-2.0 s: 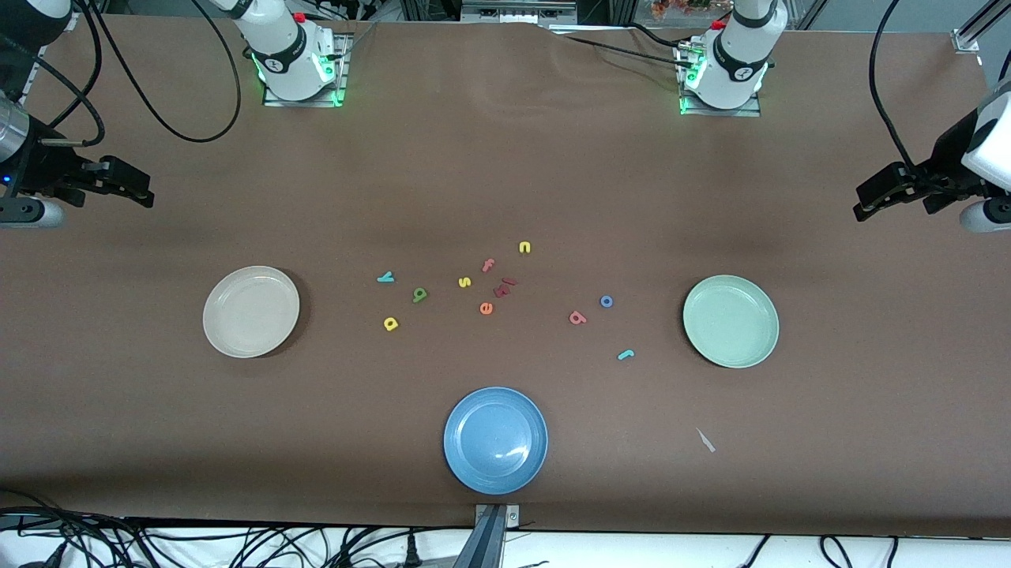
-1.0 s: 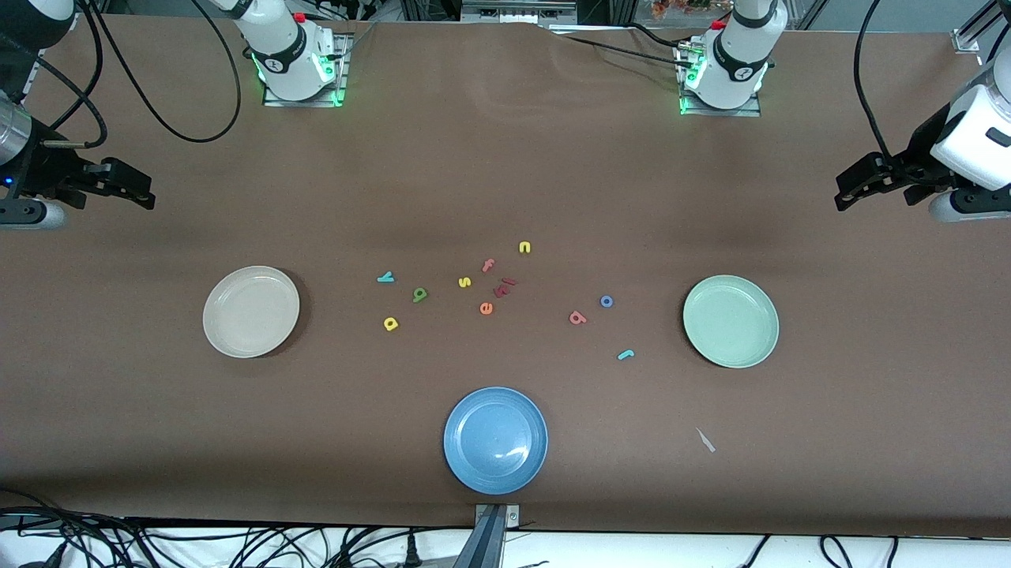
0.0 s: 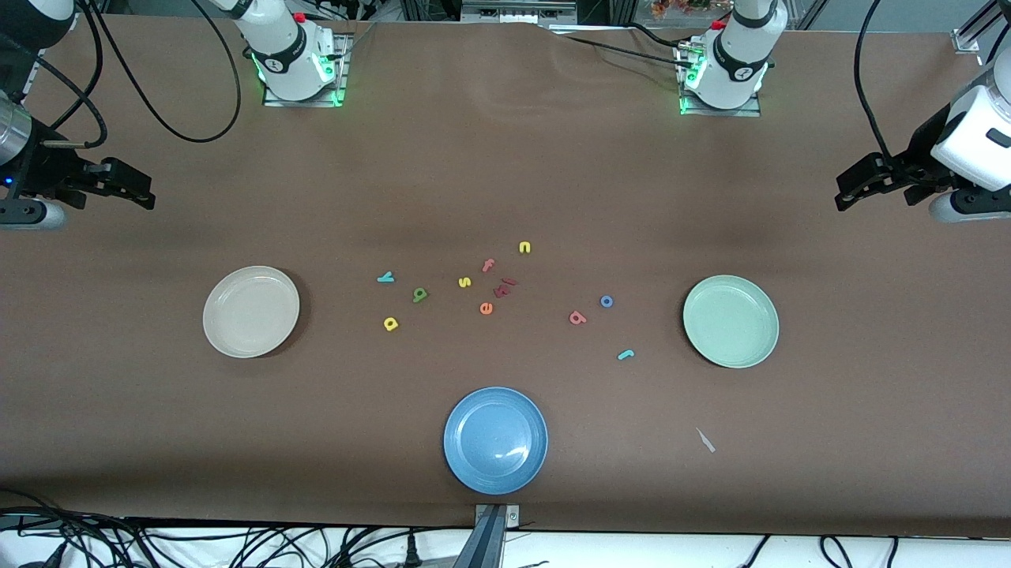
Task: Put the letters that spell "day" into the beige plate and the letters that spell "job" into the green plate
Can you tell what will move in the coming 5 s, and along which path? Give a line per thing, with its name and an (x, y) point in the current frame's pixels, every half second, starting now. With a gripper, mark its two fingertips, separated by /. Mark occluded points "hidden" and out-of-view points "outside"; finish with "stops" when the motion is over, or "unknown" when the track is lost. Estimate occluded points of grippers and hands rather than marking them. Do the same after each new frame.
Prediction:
robot's left gripper: (839, 204)/(903, 199) (839, 206)/(902, 201) (828, 213)/(890, 208) stops

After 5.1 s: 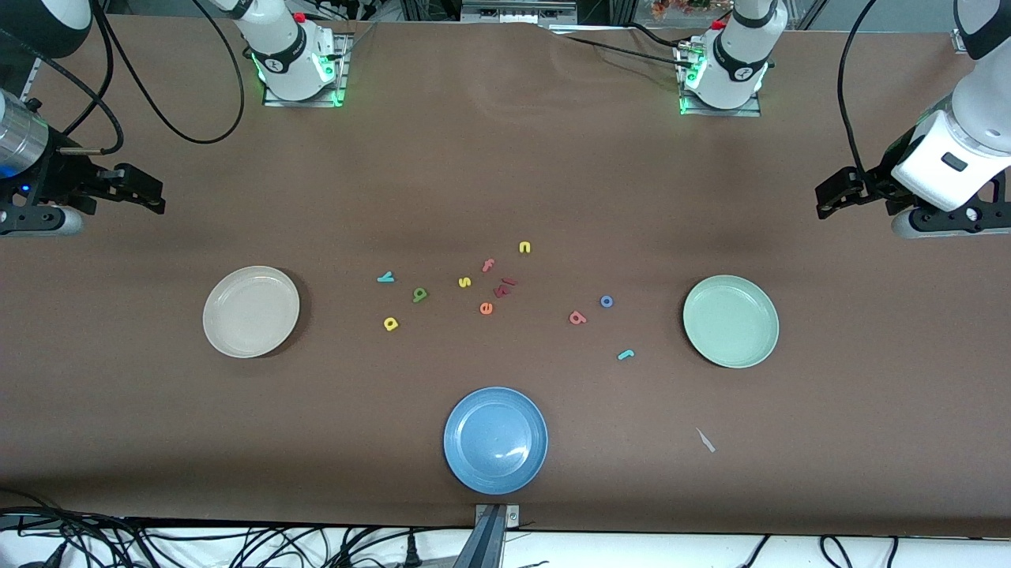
robot's left gripper: (821, 212)/(885, 209) (821, 212)/(885, 209) (820, 212)/(884, 209) (764, 213)/(826, 216) (732, 228)/(791, 234) (694, 246)/(748, 255) (638, 289)/(682, 310) (619, 328)/(655, 358) (613, 344)/(640, 374) (615, 343)/(635, 369) (619, 354)/(626, 363)
robot's right gripper: (97, 209)/(160, 208) (97, 209)/(160, 208) (97, 209)/(160, 208) (97, 209)/(160, 208) (97, 209)/(160, 208) (98, 209)/(160, 208) (99, 207)/(162, 207) (136, 208)/(197, 204) (208, 241)/(264, 232) (277, 274)/(328, 270) (325, 282)/(371, 280)

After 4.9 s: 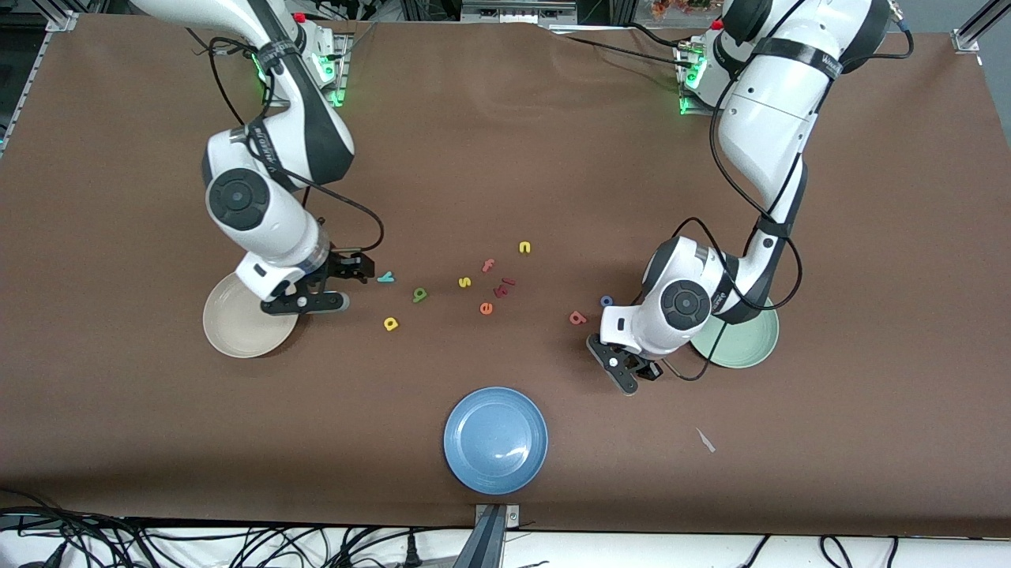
robot's left gripper: (617, 352)/(628, 365) (651, 341)/(654, 345) (742, 310)/(746, 314) (721, 302)/(724, 306) (719, 292)/(740, 317) (641, 263)/(680, 288) (581, 274)/(623, 279) (579, 296)/(618, 299) (592, 299)/(621, 302) (598, 300)/(610, 301) (616, 300)/(628, 302)
robot's right gripper: (317, 282)/(364, 279) (335, 283)/(380, 280) (349, 288)/(392, 284) (361, 295)/(401, 291) (359, 285)/(398, 281) (366, 280)/(398, 276) (370, 280)/(396, 277) (378, 281)/(396, 279) (379, 282)/(396, 279) (370, 284)/(386, 281) (283, 302)/(301, 297)

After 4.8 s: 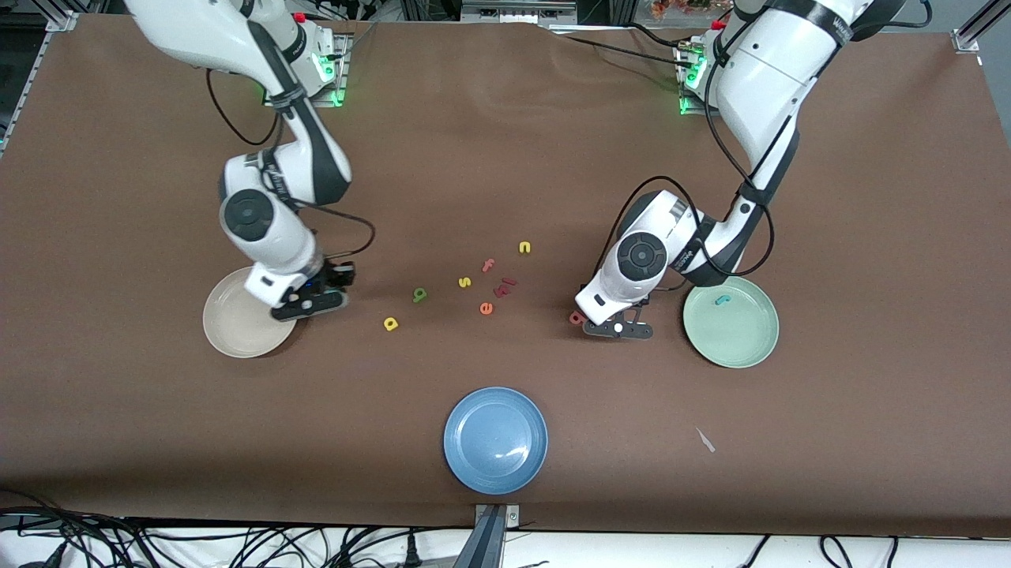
robot's left gripper: (601, 302)/(613, 303) (657, 306)/(670, 309) (708, 317)/(720, 324) (686, 314)/(717, 333) (618, 295)/(661, 307) (595, 300)/(639, 295) (572, 309)/(607, 289) (559, 319)/(585, 301) (567, 325)/(587, 311) (574, 325)/(585, 317) (576, 324)/(578, 322)
robot's right gripper: (325, 294)/(343, 290) (256, 304)/(274, 300) (256, 313)/(299, 302) (317, 325)/(359, 311) (359, 330)/(398, 313) (364, 328)/(397, 313) (374, 328)/(399, 316) (378, 328)/(396, 319) (379, 327)/(395, 319) (381, 327)/(394, 320) (380, 333)/(392, 327)

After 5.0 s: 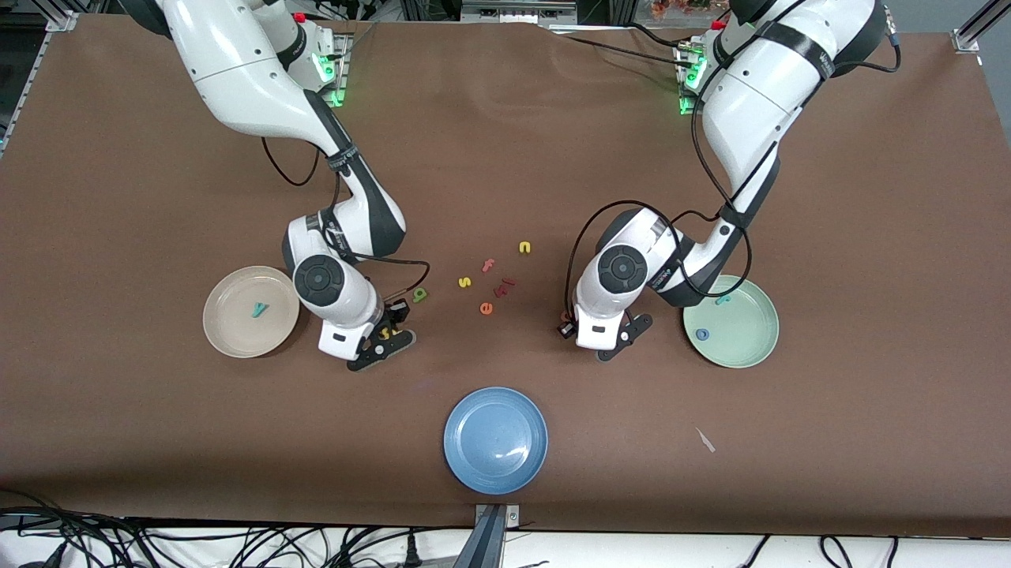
yellow letter d: (389, 330) hidden hidden hidden (269, 311) stops
red letter b: (569, 317) (553, 326) (538, 335) (534, 338) hidden hidden hidden hidden hidden hidden hidden
robot's left gripper: (576, 324)/(578, 322) (584, 325)/(584, 325) (614, 325)/(614, 324) (564, 312)/(591, 305) (523, 308)/(563, 324) (519, 325)/(546, 344) (524, 327)/(546, 344) (532, 336)/(541, 344) (559, 346)/(570, 353) (676, 330)/(690, 336) (718, 310)/(731, 316)
robot's right gripper: (381, 333)/(392, 327) (303, 330)/(316, 326) (255, 309)/(268, 305) (253, 304)/(291, 294) (317, 293)/(359, 291) (373, 287)/(413, 296) (382, 287)/(420, 298) (390, 290)/(428, 302) (403, 286)/(439, 297) (405, 292)/(438, 302) (409, 295)/(432, 301)

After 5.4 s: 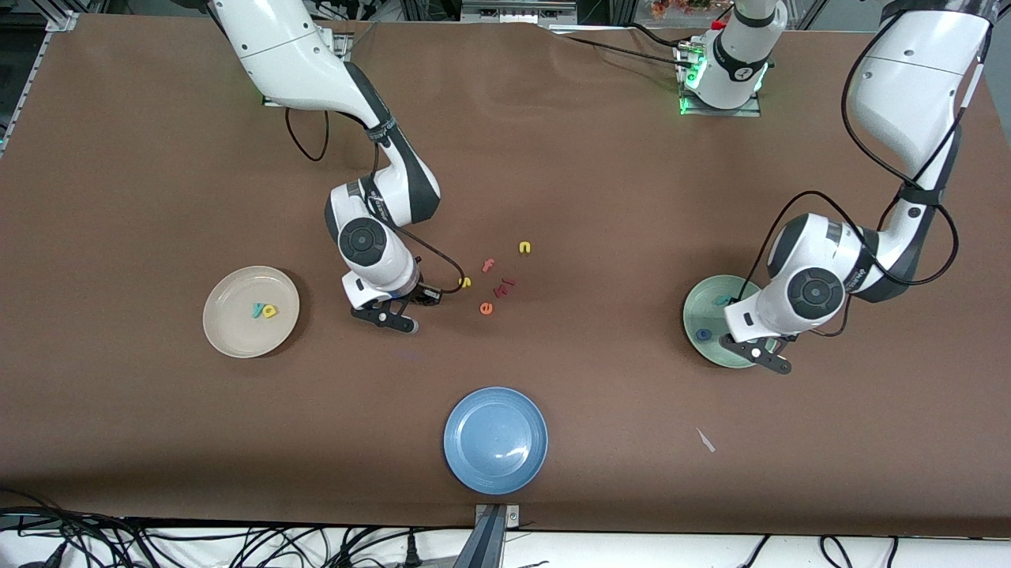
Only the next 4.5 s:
robot's left gripper: (745, 323)/(757, 328) (725, 316)/(763, 335) (714, 257)/(764, 284) (768, 250)/(831, 273) (823, 228)/(885, 239) (836, 196)/(897, 201) (828, 201)/(890, 207) (829, 202)/(892, 208) (831, 201)/(894, 206) (837, 193)/(902, 199)
robot's right gripper: (413, 299)/(424, 302) (409, 298)/(420, 301) (363, 304)/(374, 306) (293, 308)/(305, 307) (237, 306)/(258, 302) (237, 302)/(284, 296) (255, 283)/(303, 280) (177, 224)/(233, 221) (137, 196)/(197, 193) (99, 196)/(161, 194)

